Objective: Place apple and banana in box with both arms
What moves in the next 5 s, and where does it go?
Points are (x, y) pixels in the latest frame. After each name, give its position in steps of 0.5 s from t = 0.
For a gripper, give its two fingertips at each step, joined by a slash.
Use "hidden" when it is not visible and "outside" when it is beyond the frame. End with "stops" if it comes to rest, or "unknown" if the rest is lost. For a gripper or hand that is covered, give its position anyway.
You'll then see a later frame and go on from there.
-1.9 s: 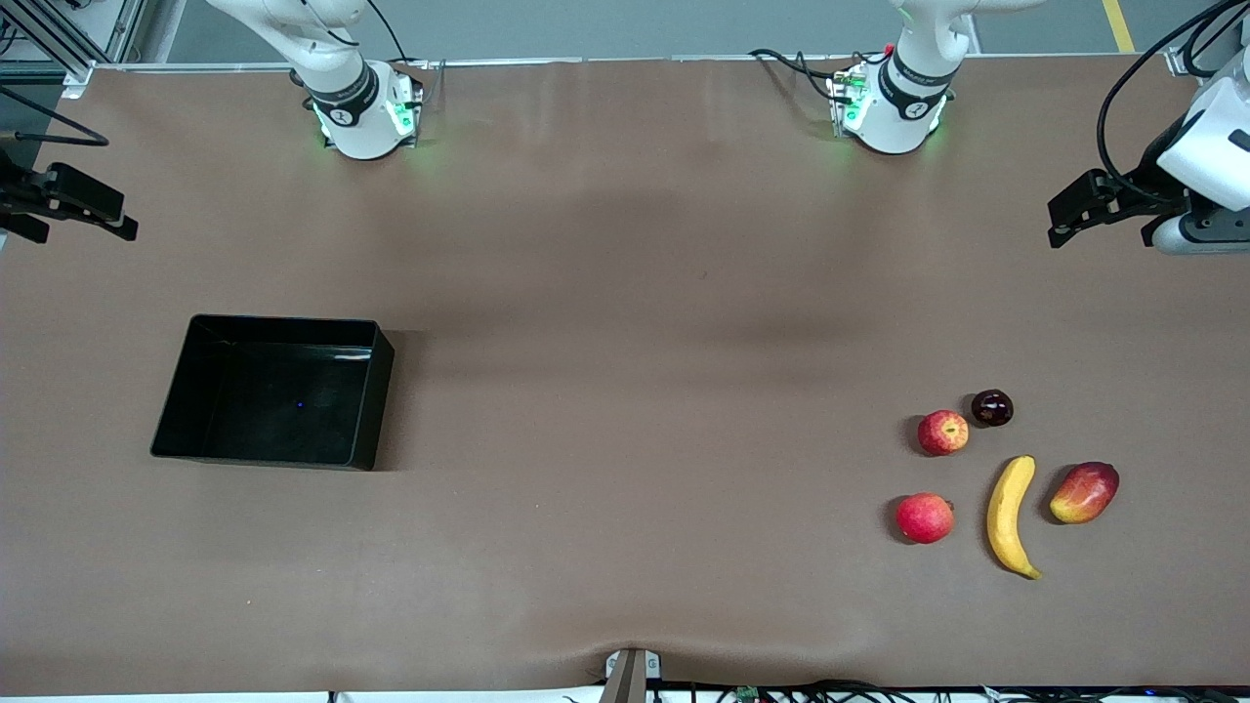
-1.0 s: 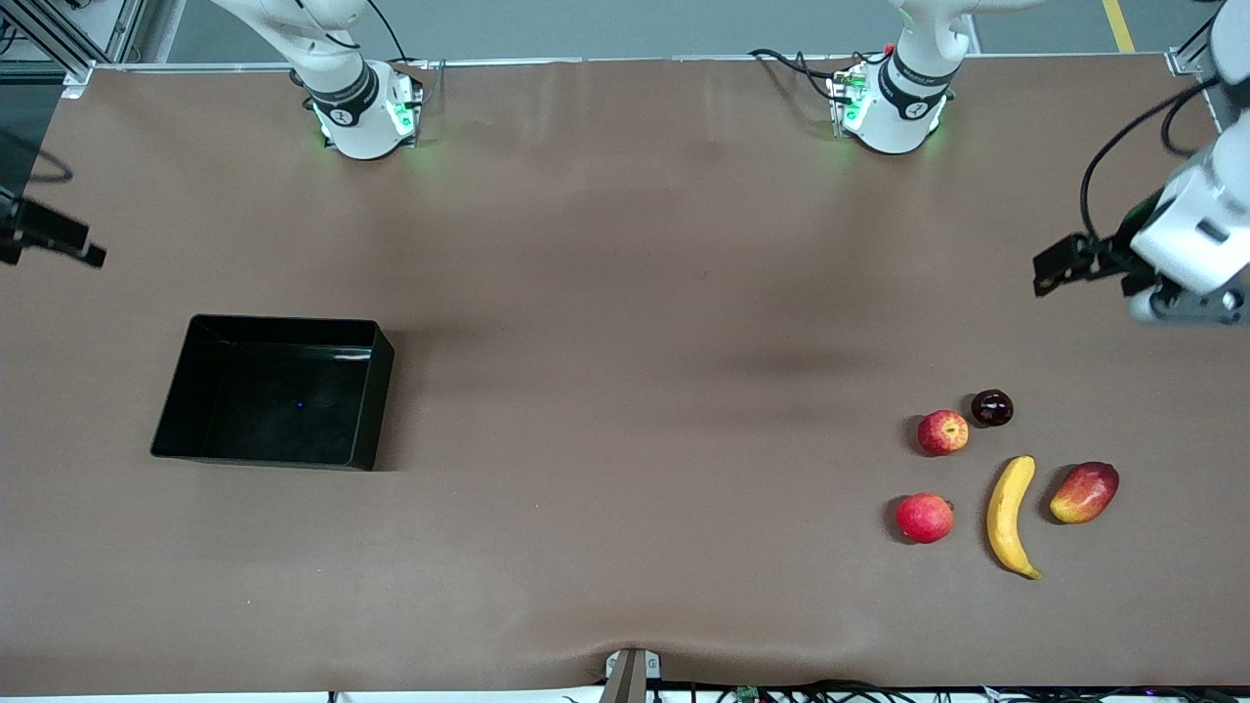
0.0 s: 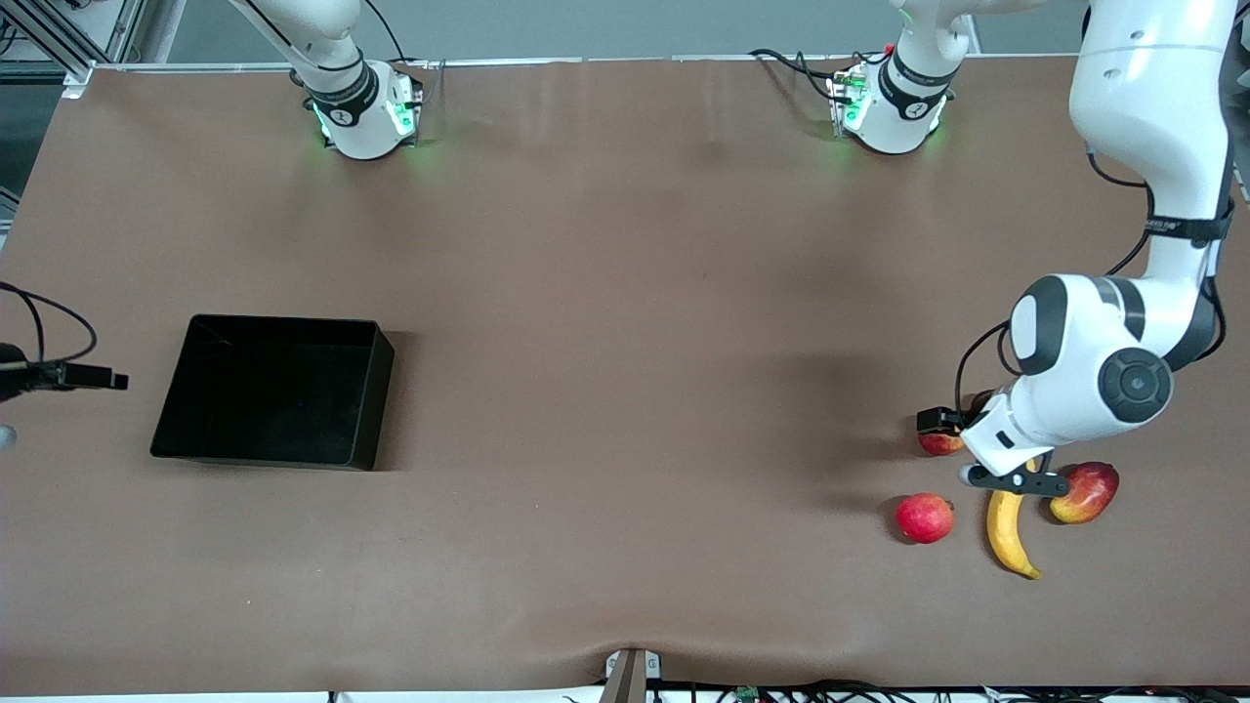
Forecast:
black box: (273, 391) (273, 391) (275, 386) (277, 374) (346, 351) (468, 352) (590, 367) (667, 372) (684, 369) stops
red-yellow apple: (943, 432) (943, 432) (943, 434) (953, 436) (986, 420) (1003, 397) (977, 380) (912, 368) (835, 357) (787, 348) hidden
robot's left gripper: (925, 430)/(982, 437) (920, 434)/(974, 444) (927, 434)/(963, 440) (937, 446)/(975, 453) (969, 417)/(1012, 425) (995, 394)/(1041, 401) (949, 377)/(995, 380) (901, 370)/(946, 369) (822, 360)/(862, 358) (749, 342)/(787, 340) (722, 343)/(758, 342)
robot's right gripper: (69, 384)/(123, 383) (147, 385)/(194, 381) (191, 365)/(209, 363) (203, 353)/(205, 352) (227, 352)/(229, 351) (371, 350)/(373, 350) (480, 346)/(482, 346) (591, 336)/(593, 336) (545, 352)/(584, 356) (383, 353)/(448, 359) (200, 285)/(281, 287)

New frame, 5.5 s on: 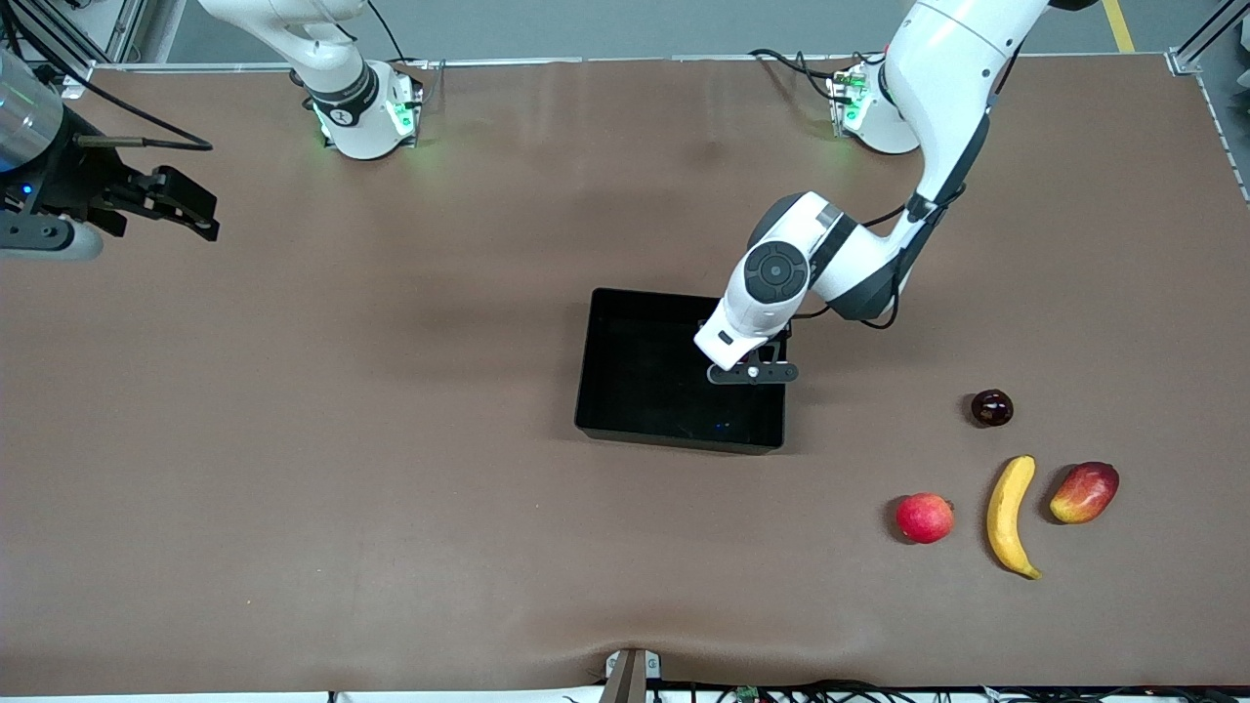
yellow banana: (1010, 516) (1010, 516) (1010, 516) (1010, 516) (1010, 516) (1010, 516) (1009, 515) (1008, 514) (954, 489) (893, 460) (812, 425)
robot's left gripper: (717, 343)/(752, 342) (712, 340)/(747, 340) (709, 350)/(762, 348) (766, 372)/(827, 365) (900, 436)/(963, 441) (963, 483)/(1024, 501) (969, 487)/(1026, 508) (980, 493)/(1011, 504) (1005, 490)/(1029, 498) (925, 446)/(949, 456) (770, 384)/(794, 390)
robot's right gripper: (127, 228)/(212, 232) (69, 230)/(153, 223) (39, 231)/(125, 222) (44, 231)/(128, 222) (47, 231)/(132, 221) (50, 231)/(135, 221) (45, 231)/(130, 221) (37, 230)/(123, 221) stops

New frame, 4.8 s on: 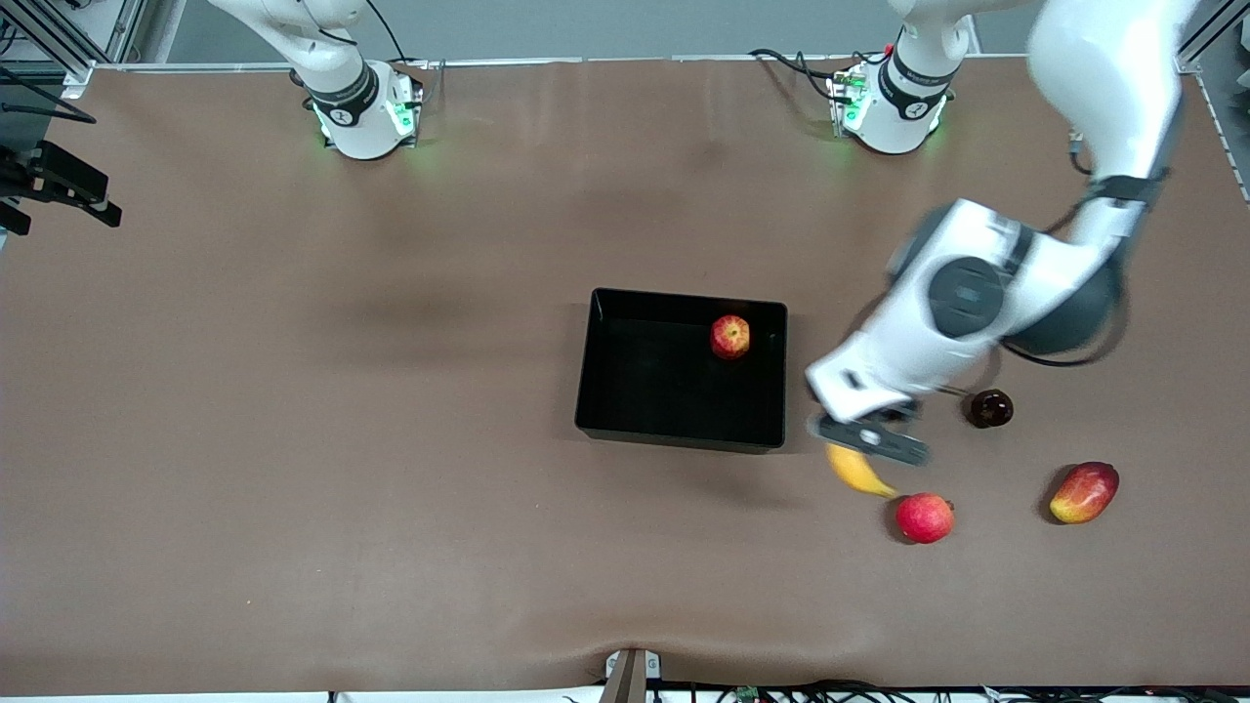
yellow banana: (852, 441) (729, 390) (654, 366) (652, 376) stops
robot's left gripper: (829, 408)/(853, 416) (679, 337)/(701, 342) (631, 344)/(651, 350) (635, 357)/(653, 363) (632, 362)/(660, 371) (634, 387)/(689, 398) (760, 413)/(829, 407) (899, 395)/(977, 384) (971, 343)/(1058, 335) (1043, 273)/(1136, 267) (1077, 234)/(1167, 228)
robot's right gripper: (32, 227)/(116, 219) (32, 227)/(116, 220) (32, 227)/(116, 220) (32, 227)/(117, 219) (34, 227)/(117, 219) (26, 236)/(111, 229) (26, 248)/(110, 241) (4, 245)/(88, 241) (5, 238)/(89, 234) (8, 237)/(92, 233) (25, 237)/(109, 231)

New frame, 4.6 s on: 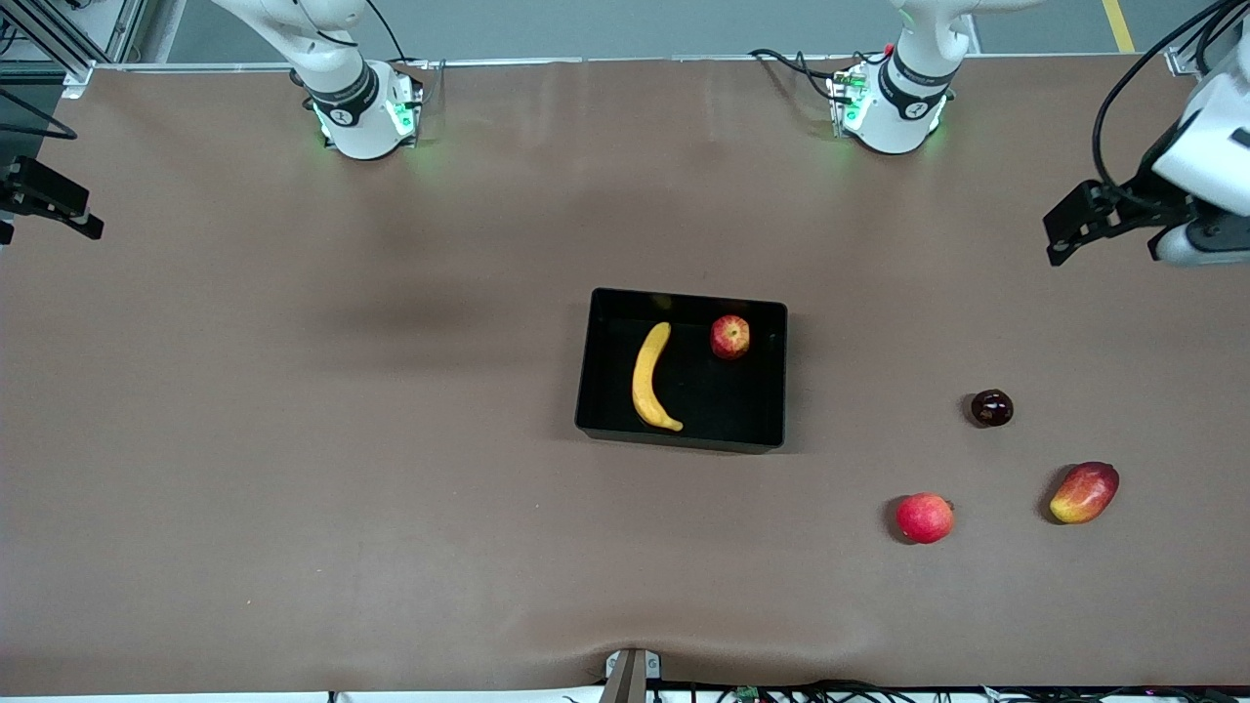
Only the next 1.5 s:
robot's left gripper: (1053, 260)/(1146, 255) (1080, 229)/(1170, 222) stops

